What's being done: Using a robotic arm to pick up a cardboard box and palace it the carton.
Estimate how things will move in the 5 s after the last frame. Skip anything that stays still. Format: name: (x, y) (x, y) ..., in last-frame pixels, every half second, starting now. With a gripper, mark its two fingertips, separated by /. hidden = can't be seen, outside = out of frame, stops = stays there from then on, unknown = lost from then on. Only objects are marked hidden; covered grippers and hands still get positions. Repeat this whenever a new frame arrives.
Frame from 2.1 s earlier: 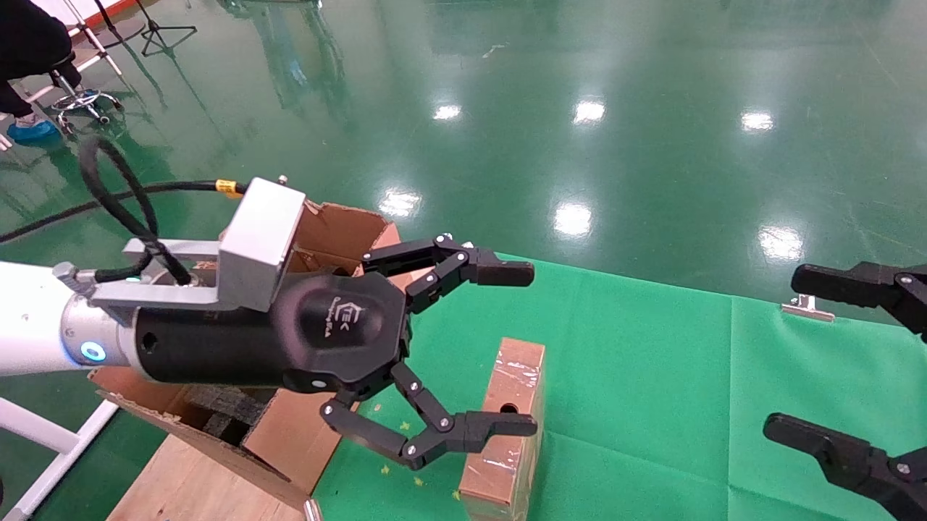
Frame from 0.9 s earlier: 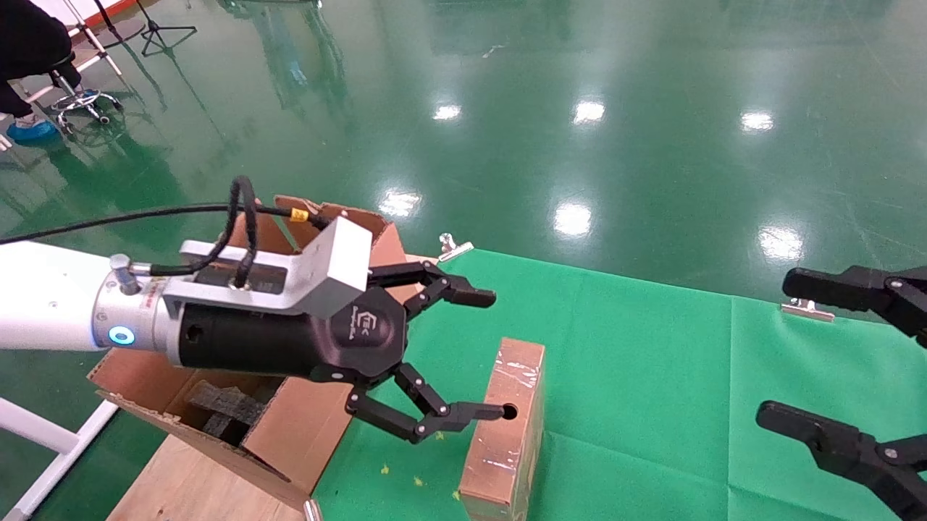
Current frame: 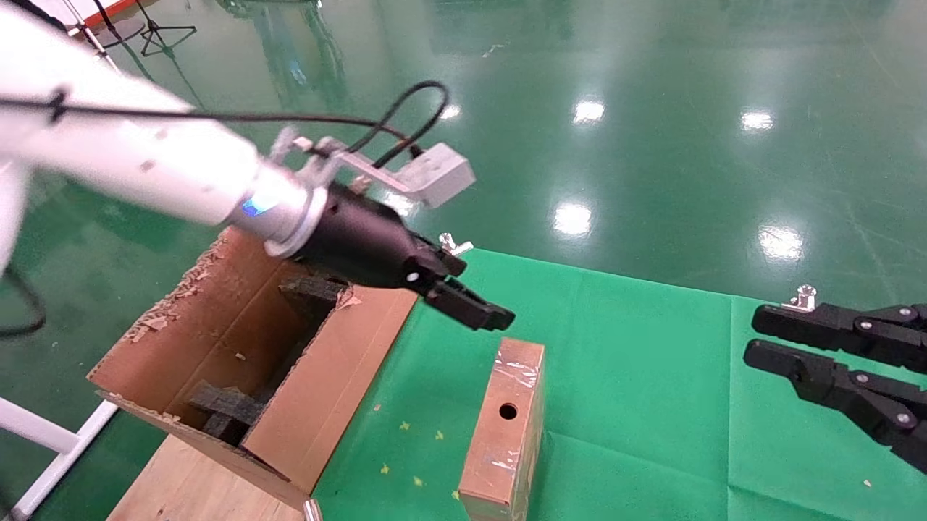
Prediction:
small brown cardboard box: (504, 437) (504, 437) (504, 437) (504, 437) (498, 425) (471, 368) (443, 310) (301, 152) (233, 256) (226, 311) (229, 326)
robot's left gripper: (522, 322)/(490, 275) (560, 382)/(508, 344) (566, 424)/(511, 383) (556, 427)/(504, 384) (557, 427)/(508, 387) (546, 417)/(512, 389) (476, 273)/(460, 265) (308, 132)/(293, 126) (246, 228)/(234, 223) (218, 264)/(207, 257) (217, 286)/(206, 279)
robot's right gripper: (899, 400)/(908, 355) (898, 381)/(900, 371) (898, 380)/(900, 373) (899, 379)/(900, 372) (898, 388)/(903, 364) (907, 423)/(921, 341) outside outside stops

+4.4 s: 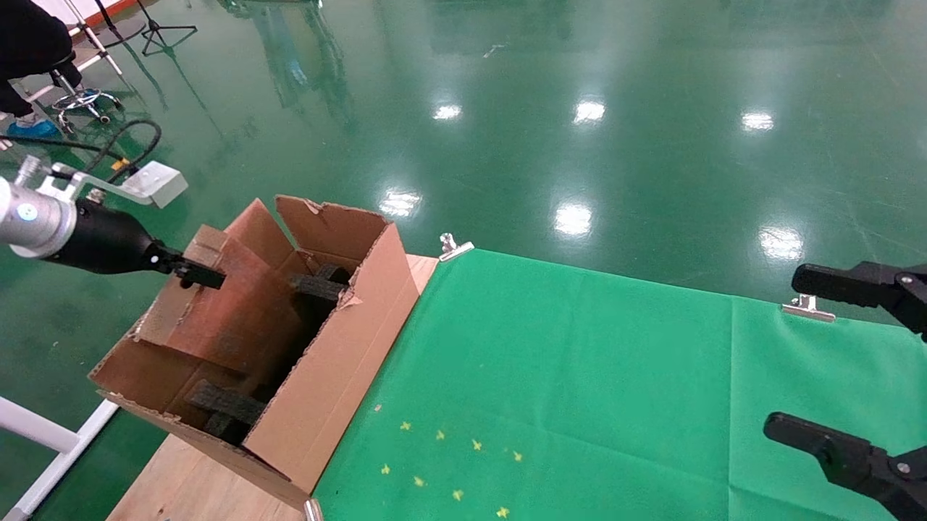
small brown cardboard box: (226, 308) (228, 323) (231, 337) (232, 343) (248, 329) (271, 370) stops
robot's left gripper: (225, 263)/(214, 256) (213, 277)/(202, 271) (231, 311)/(221, 305) (235, 322)/(225, 316) (239, 321)/(218, 309) (264, 261)/(232, 243) (286, 233)/(252, 211) (334, 238)/(305, 211) (408, 253)/(385, 215) (471, 285)/(454, 228) (516, 355)/(509, 259)

